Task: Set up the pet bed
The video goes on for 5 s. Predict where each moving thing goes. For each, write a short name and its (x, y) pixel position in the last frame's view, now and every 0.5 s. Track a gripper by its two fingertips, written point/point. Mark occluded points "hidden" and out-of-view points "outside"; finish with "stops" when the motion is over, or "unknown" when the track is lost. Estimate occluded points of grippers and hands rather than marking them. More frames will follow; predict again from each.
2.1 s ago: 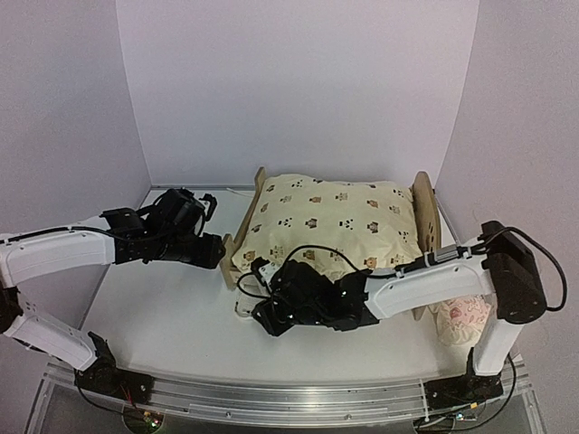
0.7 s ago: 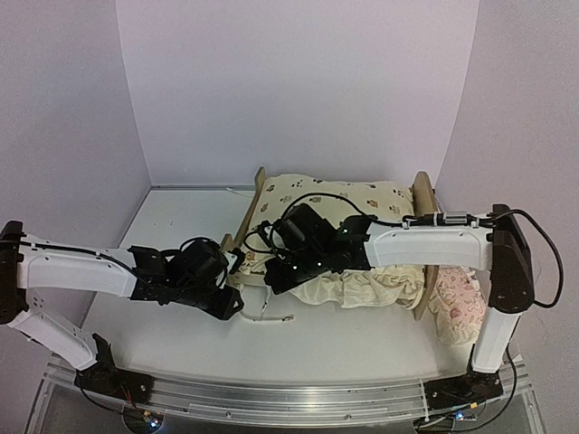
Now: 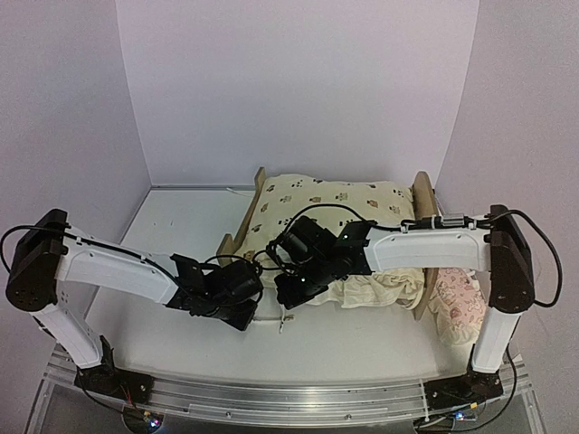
white cushion tie strings: (269, 310) (263, 313) (257, 315) (251, 317) (246, 318) (244, 315) (245, 315) (245, 315) (242, 314) (239, 310) (239, 309)
robot's left gripper: (238, 308)/(251, 315) (235, 316)/(241, 318) (233, 306)/(246, 311) (208, 299)/(223, 305) (203, 302)/(217, 307) (215, 300)/(229, 305) (216, 298)/(230, 303) (217, 298)/(231, 302) (216, 296)/(228, 299) (226, 291)/(236, 293) (230, 284)/(240, 286)
robot's right gripper: (280, 300)/(280, 300) (282, 301)/(283, 301) (281, 300)/(281, 300) (233, 310)/(233, 310) (238, 328)/(246, 328) (258, 333)/(276, 330) (278, 337)/(296, 329) (286, 338)/(287, 337) (278, 324)/(278, 324) (272, 307)/(272, 307) (274, 306)/(274, 306)

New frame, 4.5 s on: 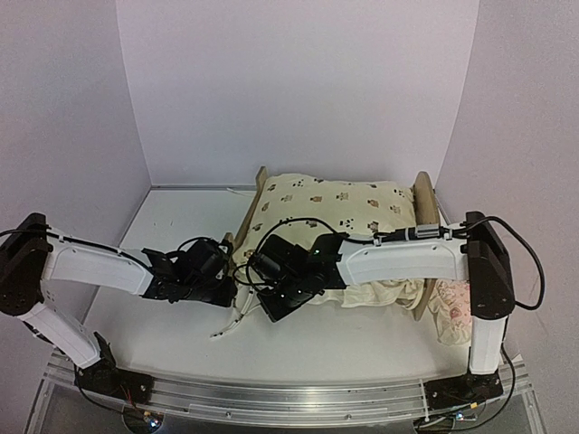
robot's left gripper: (226, 291)/(236, 293) (230, 284)/(240, 286) (221, 297)/(232, 298) (228, 305)/(239, 306) (228, 302)/(242, 302) (230, 303)/(242, 304) (239, 302)/(239, 302) (235, 296)/(235, 296) (232, 297)/(232, 297) (231, 293)/(231, 293) (232, 292)/(232, 292)
robot's right gripper: (272, 307)/(272, 307) (274, 306)/(274, 306) (273, 303)/(273, 303) (277, 310)/(277, 310) (282, 326)/(282, 326) (279, 330)/(279, 330) (278, 332)/(278, 332) (263, 312)/(263, 312) (252, 290)/(252, 290) (247, 293)/(247, 293) (243, 295)/(243, 295)

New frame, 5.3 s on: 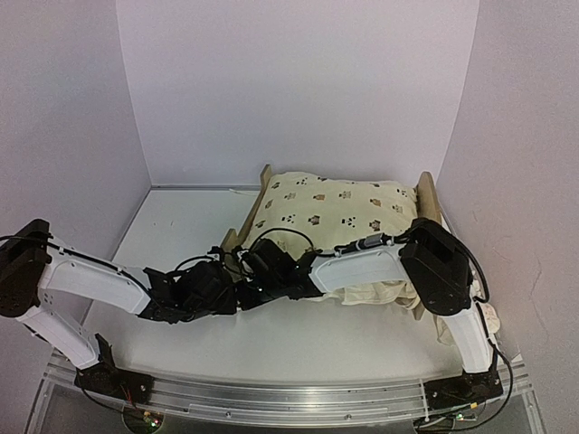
robot's left gripper: (232, 294)/(233, 294) (230, 301)/(231, 301) (230, 301)/(232, 301) (230, 301)/(232, 301) (228, 300)/(230, 300) (212, 298)/(221, 297) (206, 297)/(215, 297) (209, 298)/(218, 298) (213, 299)/(220, 299) (219, 299)/(225, 299) (218, 291)/(223, 289)
robot's right gripper: (238, 297)/(238, 297) (232, 303)/(236, 301) (233, 304)/(241, 301) (234, 304)/(244, 301) (234, 304)/(242, 301) (229, 304)/(237, 301) (228, 309)/(237, 304) (233, 306)/(234, 306) (236, 302)/(236, 302) (236, 300)/(236, 300) (236, 287)/(236, 287)

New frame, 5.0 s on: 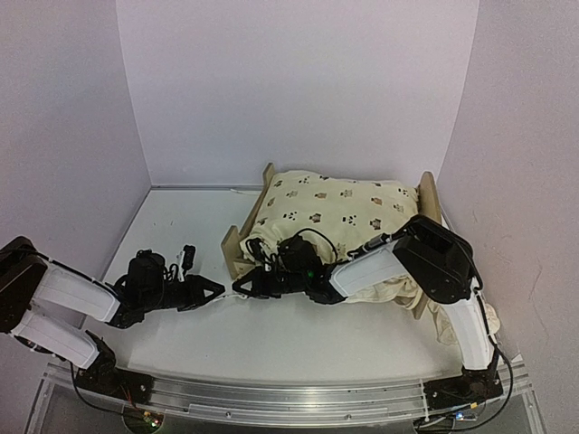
wooden pet bed frame: (337, 238) (340, 236) (340, 236) (340, 236) (340, 236) (340, 236) (340, 236) (340, 236) (343, 236) (346, 236) (351, 237)
cream bear-print cushion: (337, 233) (340, 231) (340, 231) (340, 231) (340, 231) (340, 231) (340, 231) (340, 231) (343, 231) (346, 231) (350, 232)
white cushion tie strings: (238, 293) (242, 286) (243, 286) (242, 288) (248, 297) (248, 297) (250, 297) (251, 297) (253, 297) (256, 299) (262, 303)
robot's left gripper: (219, 290)/(223, 288) (223, 283)/(226, 279) (225, 288)/(228, 283) (211, 272)/(217, 267) (203, 279)/(211, 276) (205, 278)/(213, 276) (227, 287)/(237, 287) (227, 290)/(237, 291) (228, 290)/(242, 290) (231, 286)/(245, 285) (233, 294)/(245, 295)
robot's right gripper: (236, 286)/(236, 286) (239, 277)/(239, 277) (240, 276)/(240, 276) (243, 282)/(243, 282) (248, 302)/(259, 300) (243, 301)/(256, 296) (267, 300)/(282, 294) (282, 312)/(297, 304) (286, 314)/(300, 306) stops

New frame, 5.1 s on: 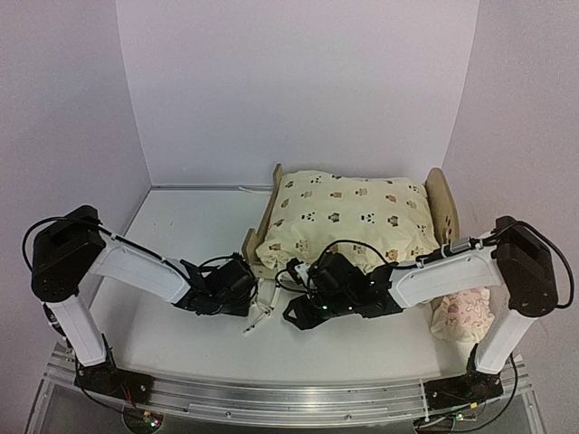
robot's left gripper: (233, 300)/(245, 301) (235, 314)/(246, 318) (243, 300)/(253, 308) (244, 306)/(254, 314) (252, 304)/(258, 308) (250, 309)/(250, 309) stops
robot's right gripper: (285, 316)/(299, 309) (284, 316)/(299, 310) (282, 319)/(297, 313) (289, 323)/(303, 317) (289, 323)/(303, 317) (287, 324)/(301, 318) (251, 333)/(271, 325) (247, 332)/(269, 326) (245, 329)/(268, 327) (246, 319)/(263, 319) (257, 318)/(257, 318)

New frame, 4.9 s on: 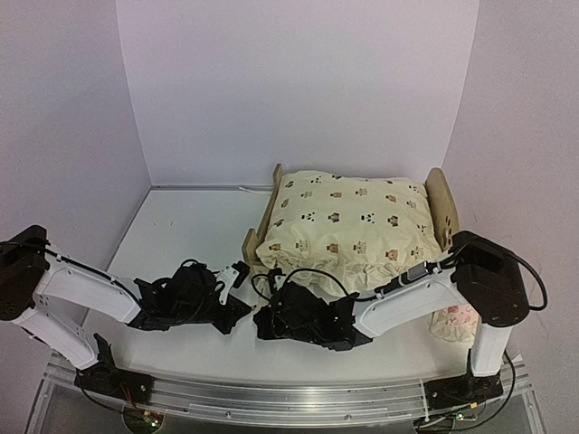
white cushion tie strings: (264, 303) (268, 303) (268, 302) (265, 303) (263, 300) (262, 292) (260, 285) (265, 272) (268, 269) (272, 298) (272, 299)
robot's left gripper: (249, 309)/(249, 309) (245, 305)/(245, 305) (243, 302)/(243, 302) (243, 307)/(243, 307) (244, 308)/(244, 308) (243, 307)/(243, 307) (219, 286)/(219, 286) (214, 277)/(214, 277) (214, 273)/(214, 273) (185, 261)/(205, 259) (220, 238)/(246, 243)
robot's right gripper: (255, 318)/(257, 318) (279, 328)/(280, 328) (285, 323)/(285, 323) (263, 338)/(288, 328) (260, 328)/(282, 319) (275, 325)/(276, 325) (291, 297)/(291, 297) (322, 262)/(322, 262) (324, 258)/(324, 258) (311, 270)/(335, 264) (390, 200)/(429, 192)

